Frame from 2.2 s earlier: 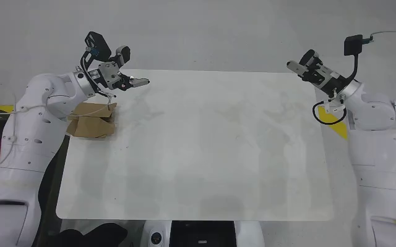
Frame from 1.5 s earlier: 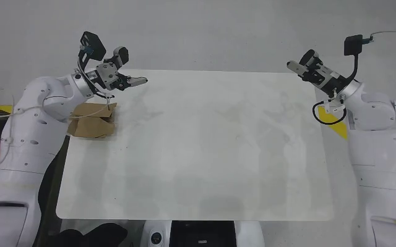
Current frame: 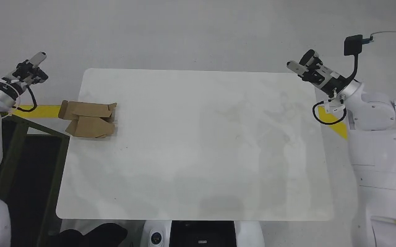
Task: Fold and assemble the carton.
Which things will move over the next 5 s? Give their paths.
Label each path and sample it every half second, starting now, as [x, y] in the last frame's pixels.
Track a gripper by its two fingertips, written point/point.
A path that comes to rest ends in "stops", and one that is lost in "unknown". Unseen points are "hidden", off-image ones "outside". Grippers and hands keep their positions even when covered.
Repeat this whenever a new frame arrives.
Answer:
brown cardboard carton: [89, 119] [89, 119] [89, 119] [90, 118] [90, 109] [87, 88] [99, 78] [133, 88] [167, 97] [183, 109] [185, 119]
robot's left gripper: [41, 72]/[43, 53] [34, 99]/[42, 77] [50, 119]/[61, 98] [57, 119]/[66, 100] [66, 105]/[66, 105] [51, 79]/[51, 79] [57, 49]/[57, 49] [102, 33]/[102, 33] [154, 56]/[154, 56] [173, 79]/[173, 79] [177, 87]/[177, 87]
robot's right gripper: [289, 65]/[301, 54] [289, 65]/[301, 54] [289, 65]/[301, 54] [289, 65]/[301, 54] [289, 65]/[301, 54] [289, 65]/[301, 54] [289, 65]/[301, 54] [289, 65]/[301, 54] [289, 65]/[301, 54] [281, 70]/[297, 58] [248, 89]/[260, 78]

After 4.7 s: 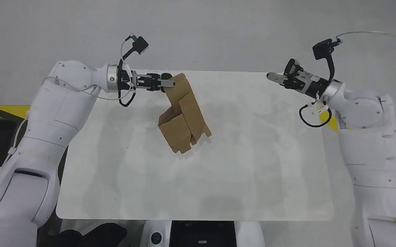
brown cardboard carton: [184, 115] [186, 122] [190, 127] [194, 131] [197, 133] [199, 128] [203, 114] [208, 106] [213, 98] stops
robot's left gripper: [175, 84]/[175, 84] [178, 90]/[178, 90] [189, 102]/[189, 102] [189, 98]/[189, 98] [189, 98]/[189, 98] [185, 88]/[183, 83] [168, 84]/[166, 82] [177, 105]/[180, 107] stops
robot's right gripper: [268, 76]/[284, 65] [237, 99]/[245, 88] [211, 114]/[214, 107] [201, 123]/[203, 116] [192, 130]/[193, 129] [194, 127]/[194, 127] [204, 105]/[204, 105] [214, 92]/[214, 92] stops

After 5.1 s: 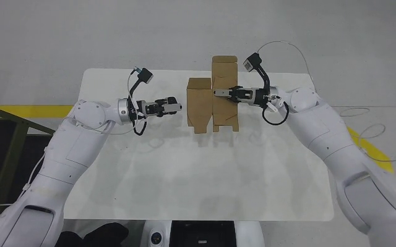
brown cardboard carton: [213, 98] [211, 93] [208, 91] [208, 91] [206, 95] [203, 108] [207, 124] [208, 123] [208, 114] [210, 105] [212, 100]
robot's left gripper: [177, 105]/[180, 107] [183, 107]/[187, 109] [191, 112]/[192, 107] [196, 109]/[196, 108] [189, 107]/[189, 107] [184, 124]/[184, 123] [185, 132]/[185, 132] [186, 134]/[186, 134] [182, 128]/[182, 122] [181, 107]/[172, 91] [181, 102]/[170, 86]
robot's right gripper: [214, 92]/[214, 92] [212, 87]/[212, 87] [209, 86]/[209, 86] [211, 85]/[211, 85] [223, 79]/[221, 88] [238, 92]/[231, 101] [232, 105]/[227, 112] [226, 116]/[225, 117] [226, 112]/[225, 112] [227, 94]/[226, 94] [229, 94]/[229, 94]

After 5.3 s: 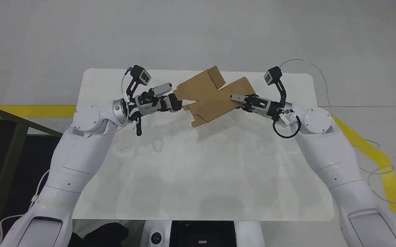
brown cardboard carton: [213, 97] [209, 97] [207, 98] [206, 99] [206, 99] [206, 100] [204, 94] [198, 110] [201, 120] [203, 123] [205, 123]
robot's left gripper: [181, 102]/[169, 85] [181, 96]/[170, 80] [180, 97]/[170, 82] [181, 94]/[178, 87] [180, 99]/[179, 92] [181, 99]/[181, 96] [180, 95]/[180, 94] [184, 107]/[184, 107] [187, 119]/[187, 119] [190, 120]/[190, 120] [190, 121]/[190, 121]
robot's right gripper: [230, 96]/[230, 96] [227, 96]/[227, 96] [224, 96]/[224, 97] [223, 97]/[223, 97] [223, 98]/[223, 98] [222, 98]/[222, 98] [230, 92]/[230, 97] [245, 99]/[233, 101] [220, 110]/[216, 110] [215, 114]/[215, 114] [209, 115]/[207, 116]

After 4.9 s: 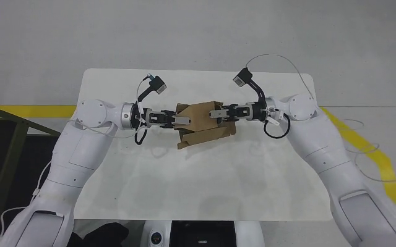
brown cardboard carton: [204, 123] [209, 122] [210, 123] [212, 124] [210, 124] [209, 125] [209, 125] [210, 123] [207, 129] [207, 124] [208, 115]
robot's left gripper: [191, 121]/[191, 121] [190, 121]/[190, 121] [191, 124]/[191, 124] [189, 123]/[186, 121] [190, 122]/[179, 117] [197, 123]/[188, 119] [197, 124]/[191, 117] [187, 118]/[179, 107] [183, 113]/[175, 102] [187, 115]/[179, 104] [186, 116]/[180, 107]
robot's right gripper: [211, 114]/[209, 115] [208, 115]/[205, 117] [203, 119]/[203, 119] [204, 118]/[204, 118] [203, 119]/[203, 119] [198, 122]/[198, 122] [197, 122]/[197, 122] [204, 116]/[204, 116] [200, 127]/[200, 127] [198, 128]/[198, 128] [201, 112]/[201, 112]

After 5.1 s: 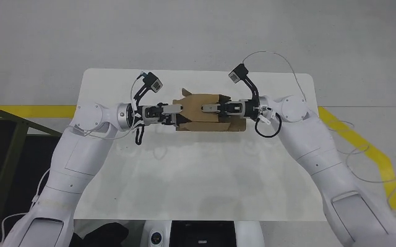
brown cardboard carton: [208, 113] [208, 105] [210, 106] [213, 105] [212, 105] [207, 109] [203, 111] [205, 106] [208, 99] [208, 97] [204, 102]
robot's left gripper: [186, 117]/[180, 108] [191, 122]/[184, 113] [184, 114]/[177, 104] [168, 111]/[172, 106] [171, 117]/[180, 113] [175, 115]/[183, 112] [175, 114]/[182, 110] [176, 114]/[183, 110] [174, 113]/[180, 109] [176, 118]/[183, 115] [178, 117]/[184, 114]
robot's right gripper: [201, 108]/[201, 108] [202, 99]/[202, 99] [204, 101]/[204, 101] [208, 100]/[208, 100] [208, 100]/[208, 100] [202, 105]/[202, 105] [198, 110]/[198, 110] [194, 115]/[194, 115] [200, 103]/[200, 103] [205, 94]/[205, 94] [198, 104]/[198, 104]

